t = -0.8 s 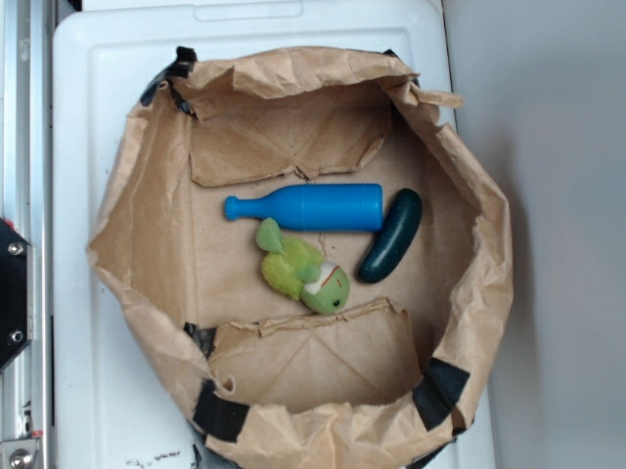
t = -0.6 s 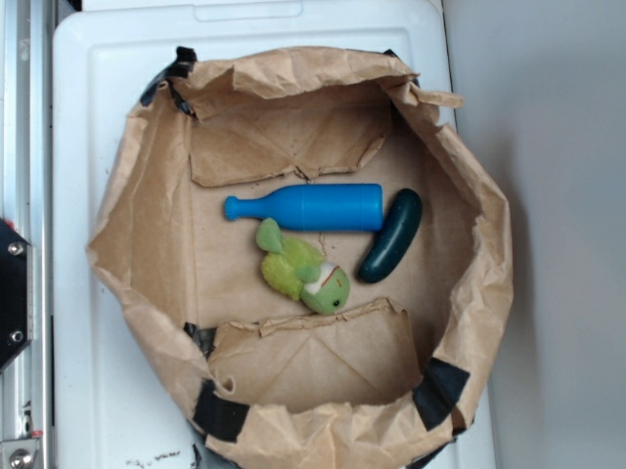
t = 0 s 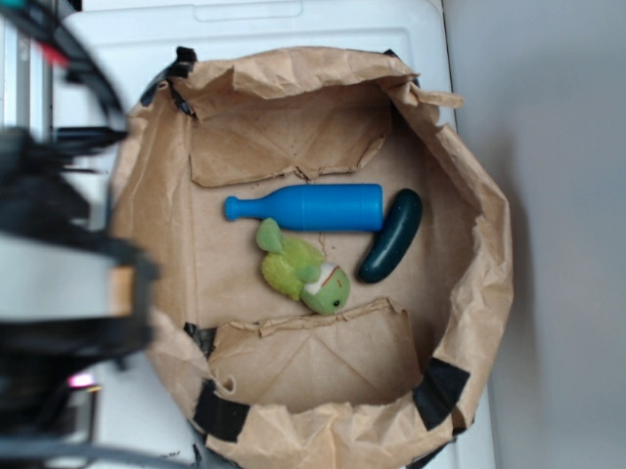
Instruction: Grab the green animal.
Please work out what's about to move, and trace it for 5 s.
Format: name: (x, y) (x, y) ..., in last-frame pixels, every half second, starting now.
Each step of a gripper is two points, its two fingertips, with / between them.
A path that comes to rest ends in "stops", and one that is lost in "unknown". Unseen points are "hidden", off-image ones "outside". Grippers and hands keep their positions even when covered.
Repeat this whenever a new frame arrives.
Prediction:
black robot gripper: (83, 215)/(83, 298) (311, 195)/(303, 282) (357, 191)/(347, 278) (368, 176)/(352, 264) (314, 164)/(290, 249) (258, 160)/(229, 243) (268, 181)/(240, 262) (277, 201)/(250, 281) (311, 196)/(283, 277) (349, 192)/(319, 272) (356, 212)/(324, 290)

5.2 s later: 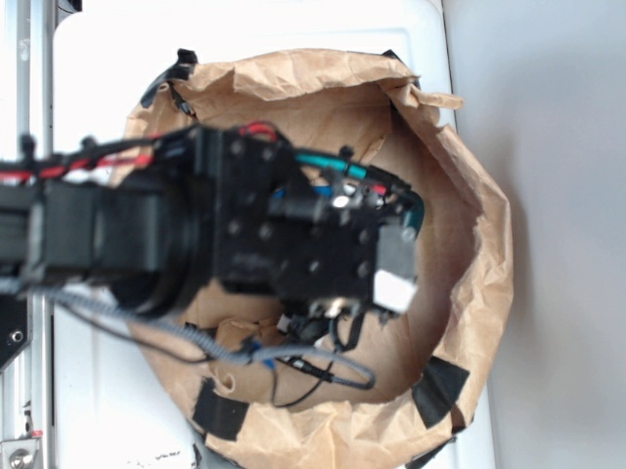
blue plastic bottle: (309, 207) (311, 208) (300, 191) stops
black robot gripper: (342, 220)/(309, 297) (331, 227)/(295, 302) (315, 227)/(278, 298) (317, 234)/(287, 289) (319, 244)/(298, 279) (320, 250)/(302, 280) (325, 245)/(302, 285) (331, 238)/(297, 295) (336, 243)/(298, 303) (329, 261)/(306, 297) (315, 258)/(299, 284)

